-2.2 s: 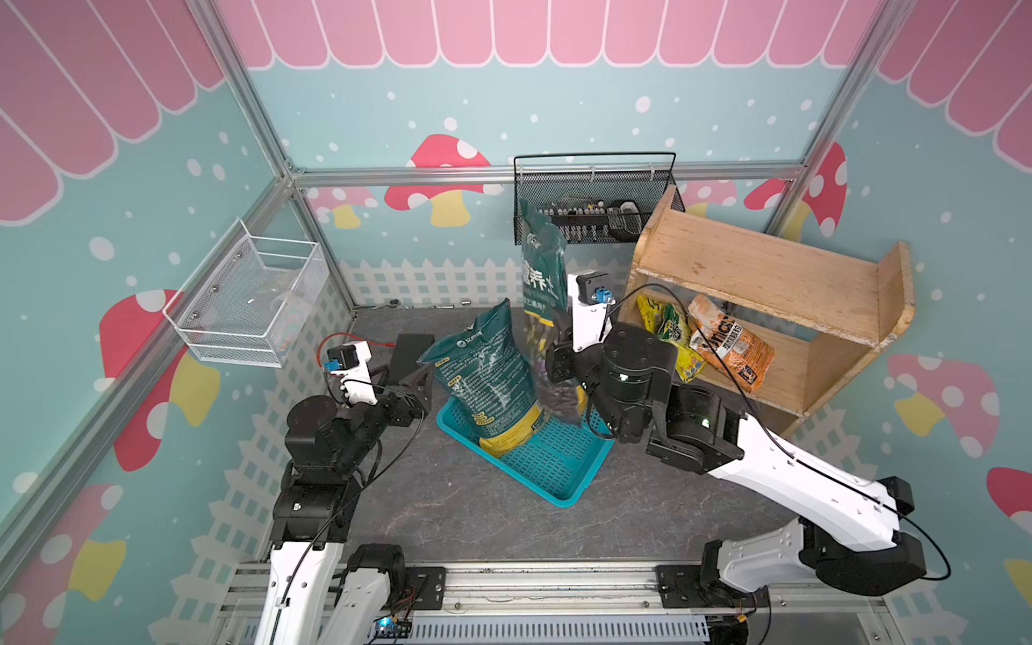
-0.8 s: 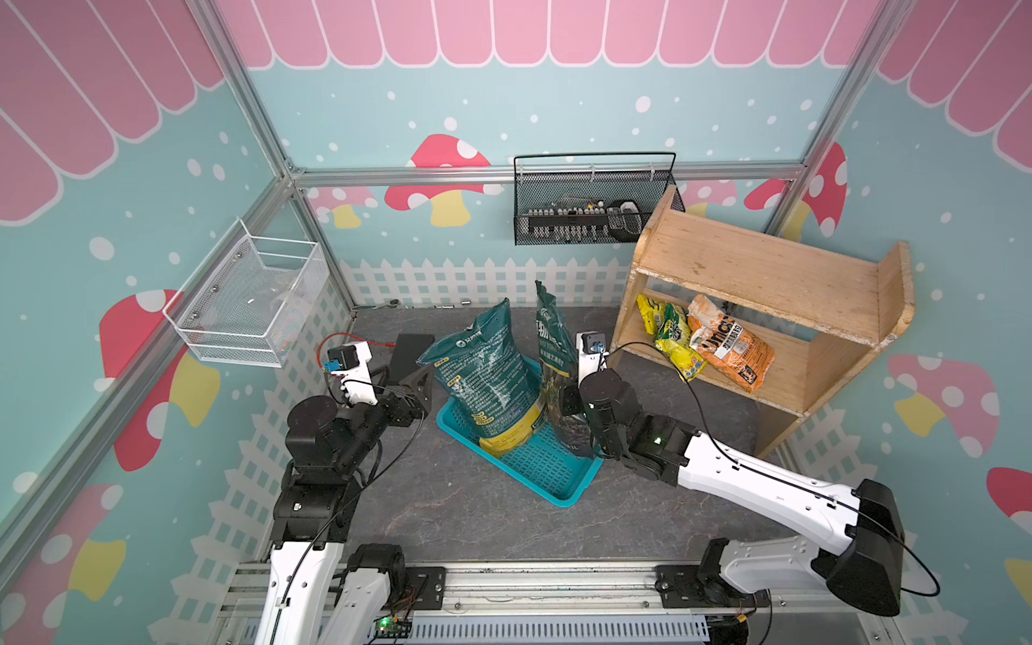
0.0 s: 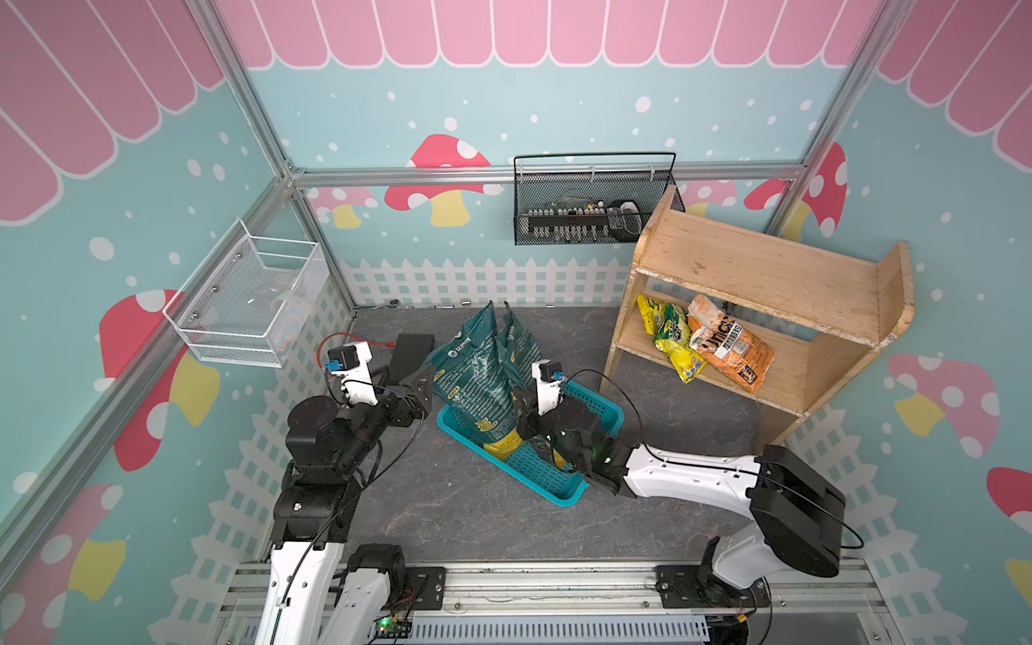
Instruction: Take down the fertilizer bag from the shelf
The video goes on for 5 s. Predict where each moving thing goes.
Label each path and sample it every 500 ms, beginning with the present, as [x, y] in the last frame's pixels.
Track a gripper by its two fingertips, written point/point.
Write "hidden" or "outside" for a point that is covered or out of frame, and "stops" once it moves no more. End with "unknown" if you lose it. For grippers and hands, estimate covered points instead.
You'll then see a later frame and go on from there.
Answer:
small green and yellow bag: [677, 343] [677, 343] [677, 343] [677, 343] [678, 343] [678, 344] [669, 348] [640, 362] [593, 390] [580, 401] [588, 397]
right gripper: [518, 397]/[526, 390] [511, 394]/[527, 384] [512, 389]/[537, 377] [610, 353]/[639, 349] [639, 333]/[668, 332] [660, 327]/[681, 328] [665, 343]/[673, 342] [642, 366]/[650, 362] [600, 391]/[606, 386] [584, 398]/[589, 392] [591, 391]/[600, 385]

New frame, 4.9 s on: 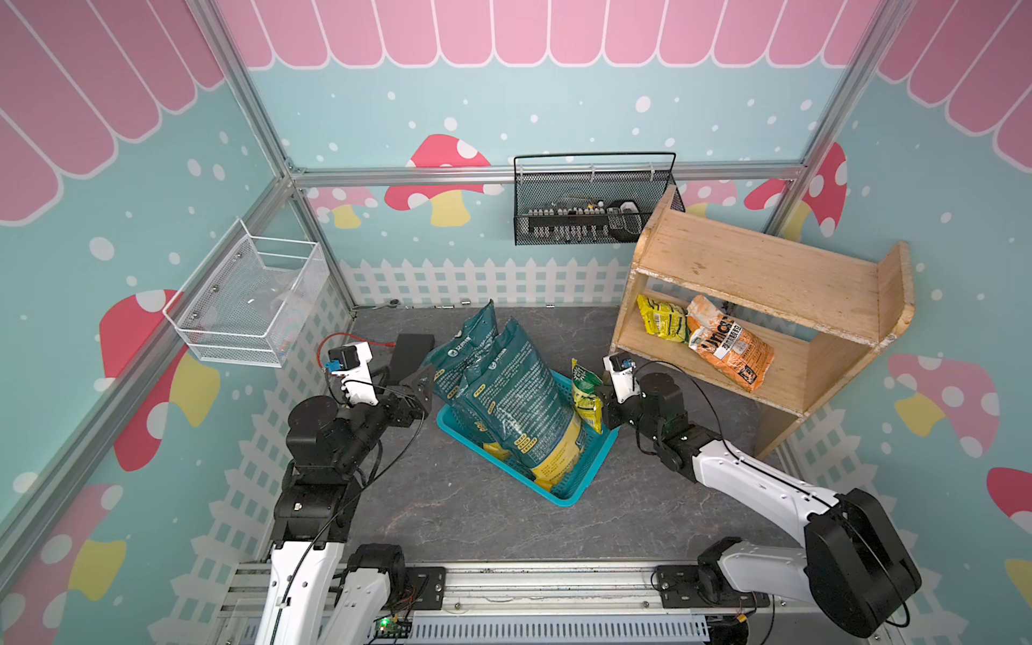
small green and yellow bag: [587, 397] [592, 400] [600, 413] stops
orange and white bag: [729, 343] [729, 343] [729, 343] [729, 343] [729, 343] [730, 342] [719, 343] [706, 342] [674, 351] [626, 385] [568, 432]
right gripper: [590, 392]/[597, 387] [595, 387]/[611, 377] [635, 358]/[663, 350] [656, 329]/[687, 327] [675, 320]/[700, 320] [691, 318]/[705, 318] [693, 322]/[703, 322] [696, 340]/[704, 337] [681, 363]/[687, 358] [633, 386]/[639, 379] [579, 424]/[583, 417]

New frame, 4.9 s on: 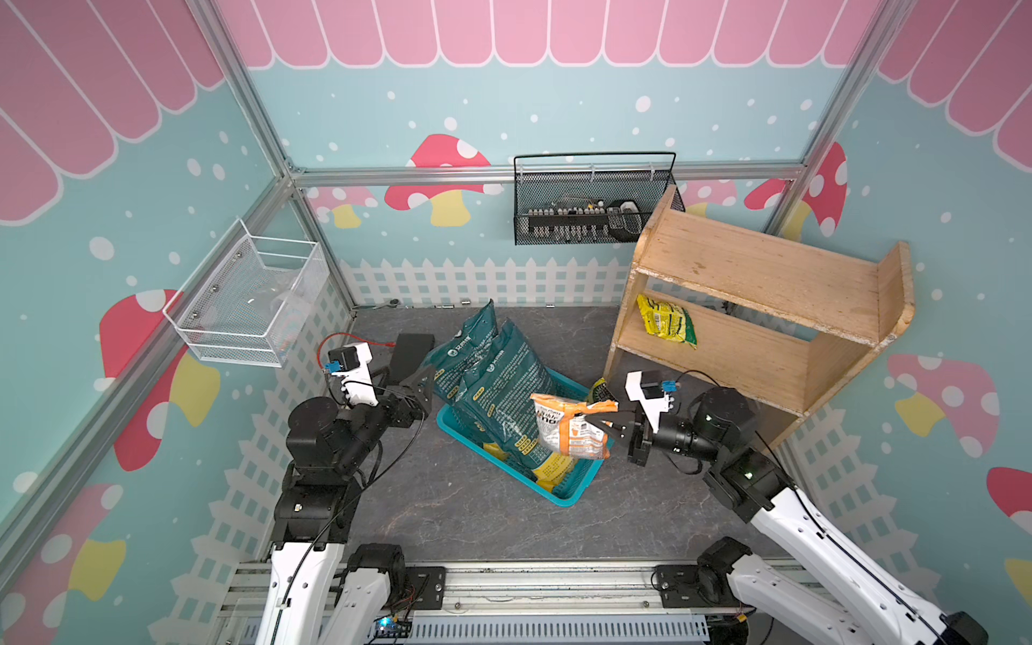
orange and white bag: [572, 427] [550, 450] [555, 447] [560, 444] stops
small yellow bag with green edge: [664, 319] [664, 319] [664, 319] [664, 319] [664, 319] [664, 319] [666, 319] [666, 321] [650, 337] [600, 352] [579, 371]
right gripper: [584, 421]/[589, 414] [558, 435]/[563, 429] [575, 418]/[585, 408] [593, 401]/[607, 387] [611, 374]/[634, 362] [630, 340]/[658, 337] [642, 321]/[666, 320] [653, 318]/[661, 318] [647, 344]/[654, 340] [599, 359]/[605, 353] [575, 376]/[580, 369]

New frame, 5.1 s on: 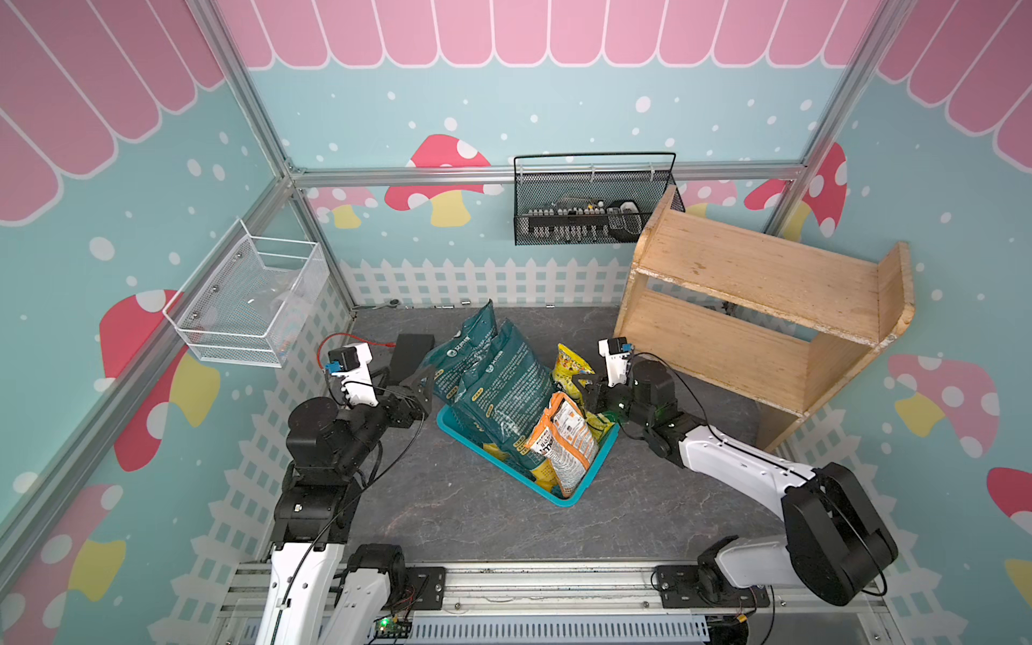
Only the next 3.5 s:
left gripper: [418, 372]/[434, 381] [418, 372]/[434, 381] [418, 372]/[434, 381] [415, 374]/[433, 382] [400, 385]/[423, 388] [378, 403]/[408, 398] [378, 401]/[414, 396] [390, 386]/[423, 386]
right gripper: [571, 381]/[576, 374] [564, 385]/[569, 379] [560, 384]/[569, 375] [590, 378]/[607, 366] [624, 384]/[653, 376] [656, 396]/[698, 395] [671, 390]/[720, 393] [665, 384]/[715, 387]

